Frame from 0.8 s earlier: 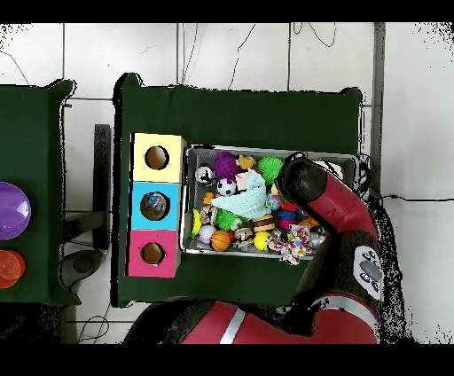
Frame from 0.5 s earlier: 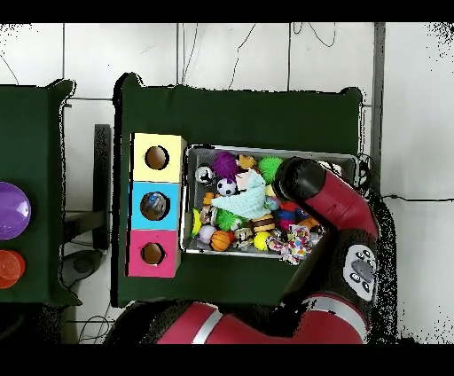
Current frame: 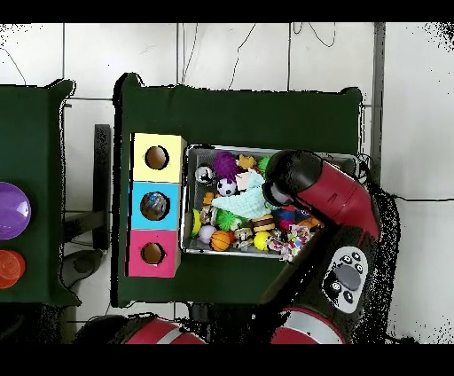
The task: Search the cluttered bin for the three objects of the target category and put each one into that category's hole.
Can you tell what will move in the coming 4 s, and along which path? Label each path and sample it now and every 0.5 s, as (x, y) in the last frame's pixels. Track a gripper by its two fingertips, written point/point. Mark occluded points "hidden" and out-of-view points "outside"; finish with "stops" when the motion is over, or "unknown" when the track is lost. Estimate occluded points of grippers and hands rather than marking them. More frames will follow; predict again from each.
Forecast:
gripper: (293, 189)/(294, 189) (301, 180)/(301, 180) (295, 175)/(295, 175) (279, 171)/(279, 171) (267, 170)/(267, 170) (250, 170)/(250, 170) (228, 170)/(228, 170) (208, 159)/(208, 159) (193, 158)/(193, 158)

